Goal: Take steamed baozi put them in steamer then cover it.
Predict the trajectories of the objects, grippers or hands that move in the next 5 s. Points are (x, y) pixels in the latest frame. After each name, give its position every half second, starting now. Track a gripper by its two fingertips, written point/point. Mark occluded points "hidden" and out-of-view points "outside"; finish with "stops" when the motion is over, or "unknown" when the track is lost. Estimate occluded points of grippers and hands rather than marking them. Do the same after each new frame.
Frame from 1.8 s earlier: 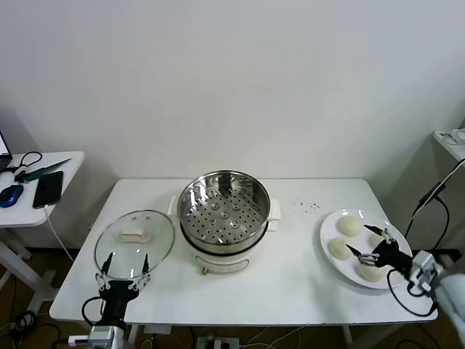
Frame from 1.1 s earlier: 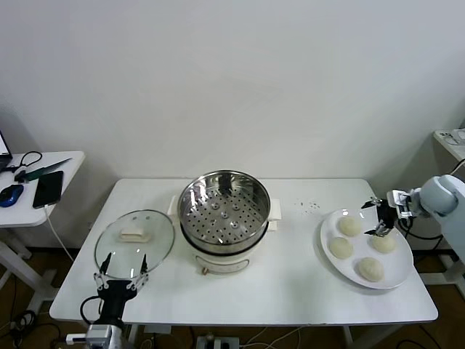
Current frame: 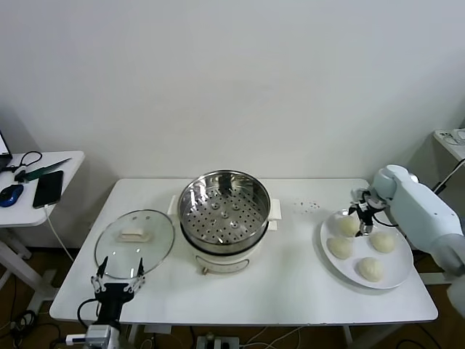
white baozi: (349, 226) (349, 226) (347, 222) (307, 195) (267, 167) (248, 172) (235, 186) (224, 197) stops
robot's left gripper: (111, 270)/(144, 271) (111, 272)/(144, 272) (109, 274)/(143, 275) (111, 277)/(145, 278) (112, 280)/(146, 281) (111, 283)/(144, 283) (110, 287)/(144, 288) (110, 290)/(144, 290) stops
robot's right gripper: (351, 226)/(357, 248) (350, 229)/(356, 248) (349, 221)/(355, 239) (312, 176)/(325, 193) (249, 166)/(271, 175) (221, 191)/(244, 192) (216, 205)/(238, 205) (215, 203)/(241, 203) (234, 177)/(259, 187) (302, 183)/(313, 207) (336, 228)/(342, 252)

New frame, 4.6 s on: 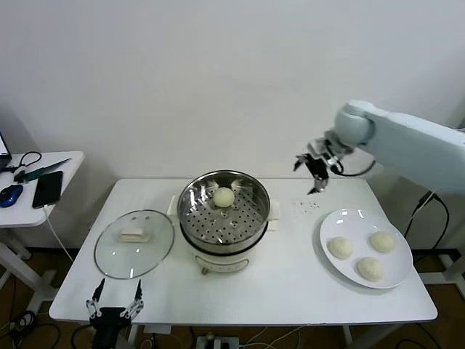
white baozi: (341, 248) (341, 248) (341, 248) (331, 228) (319, 202) (287, 182) (233, 177) (208, 204) (203, 219) stops
robot's left gripper: (109, 291)/(144, 291) (108, 293)/(143, 294) (108, 295)/(143, 295) (109, 296)/(143, 296) (111, 296)/(146, 297) (120, 293)/(154, 295) (121, 290)/(155, 293) (121, 288)/(155, 292) (121, 288)/(155, 291) (121, 287)/(154, 290) (119, 284)/(153, 287)
robot's right gripper: (314, 192)/(323, 216) (338, 234)/(343, 258) (342, 246)/(346, 269) (342, 250)/(346, 269) (330, 214)/(332, 232) (279, 169)/(281, 188) (226, 182)/(229, 201) (210, 208)/(214, 228) (207, 216)/(211, 238) (218, 203)/(224, 226) (276, 190)/(284, 214)

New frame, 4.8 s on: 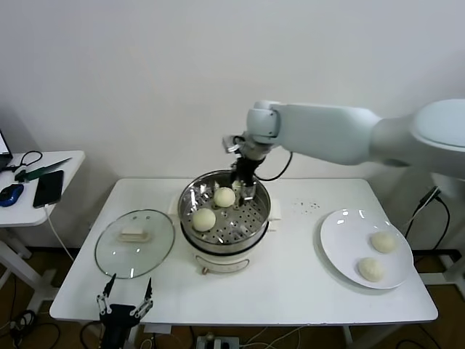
white baozi: (371, 269) (371, 269) (371, 269) (371, 269) (371, 269) (368, 267) (357, 233) (313, 196) (267, 185) (248, 209) (230, 232)
robot's left gripper: (120, 286)/(154, 290) (117, 285)/(151, 287) (114, 288)/(148, 291) (115, 292)/(149, 294) (115, 294)/(149, 297) (115, 294)/(149, 296) (116, 295)/(149, 297) (115, 295)/(149, 297) (114, 295)/(148, 297) (110, 297)/(145, 299) (110, 299)/(144, 301)
robot's right gripper: (248, 189)/(255, 212) (317, 206)/(325, 231) (358, 245)/(366, 270) (369, 262)/(378, 287) (369, 266)/(378, 291) (368, 267)/(375, 287) (357, 238)/(368, 256) (301, 182)/(320, 195) (240, 194)/(263, 198) (221, 229)/(245, 228) (220, 240)/(243, 239)

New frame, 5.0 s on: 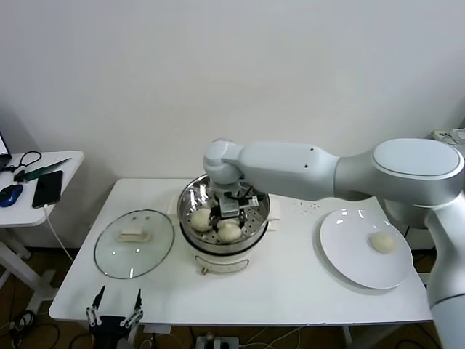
white baozi: (383, 242) (383, 242) (383, 242) (383, 242) (383, 242) (383, 242) (383, 242) (382, 242) (368, 221) (338, 192) (282, 182)
robot's left gripper: (110, 299)/(144, 301) (110, 300)/(144, 301) (109, 298)/(144, 300) (111, 299)/(145, 301) (111, 300)/(145, 303) (113, 301)/(148, 304) (114, 302)/(148, 305) (115, 303)/(149, 306) (115, 302)/(150, 305) (124, 300)/(158, 304) (125, 291)/(160, 295)
robot's right gripper: (220, 240)/(243, 239) (217, 236)/(246, 233) (241, 196)/(268, 205) (314, 188)/(328, 212) (364, 225)/(373, 249) (384, 237)/(391, 261) (384, 242)/(391, 265) (383, 244)/(388, 264) (378, 235)/(382, 253) (335, 185)/(338, 203) (277, 175)/(280, 193)

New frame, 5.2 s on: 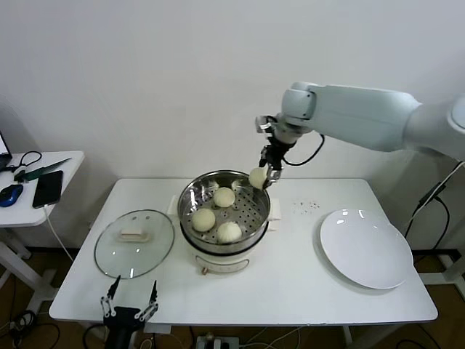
white baozi: (259, 178) (246, 197) (246, 209) stops
robot's left gripper: (125, 288)/(159, 292) (123, 288)/(157, 292) (122, 289)/(156, 292) (121, 287)/(156, 291) (117, 284)/(152, 287) (110, 280)/(145, 283) (100, 267)/(135, 274) (110, 255)/(127, 274) (123, 244)/(130, 263) (129, 234)/(135, 252) (130, 228)/(135, 245)
robot's right gripper: (262, 181)/(265, 199) (250, 199)/(254, 216) (250, 208)/(254, 227) (248, 202)/(253, 225) (245, 181)/(248, 206) (260, 162)/(249, 185) (298, 171)/(278, 187) (333, 203)/(309, 212) (349, 228)/(324, 235) (354, 237)/(330, 243) (352, 238)/(328, 245)

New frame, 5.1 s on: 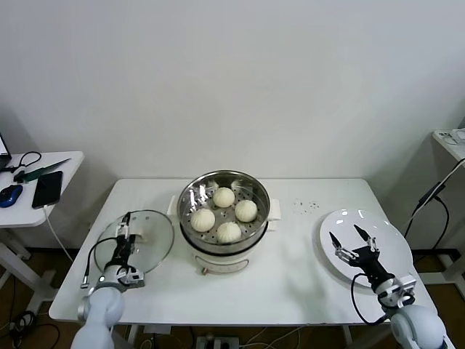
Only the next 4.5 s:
glass lid with white handle: (134, 244) (134, 244) (130, 243) (110, 238) (104, 221) (159, 208) (204, 202) (222, 205) stops
robot's left gripper: (130, 227)/(135, 244) (132, 227)/(136, 239) (133, 232)/(134, 234) (111, 228)/(112, 230) (100, 208)/(101, 210) (158, 188)/(159, 190) (205, 183)/(205, 185) (223, 189)/(224, 191) (224, 191)/(225, 193) (224, 193)/(224, 195)
robot's right gripper: (352, 239)/(328, 245) (350, 239)/(325, 246) (348, 239)/(324, 246) (347, 236)/(323, 244) (346, 232)/(322, 240) (345, 229)/(322, 237) (349, 231)/(326, 239) (352, 233)/(329, 240) stops

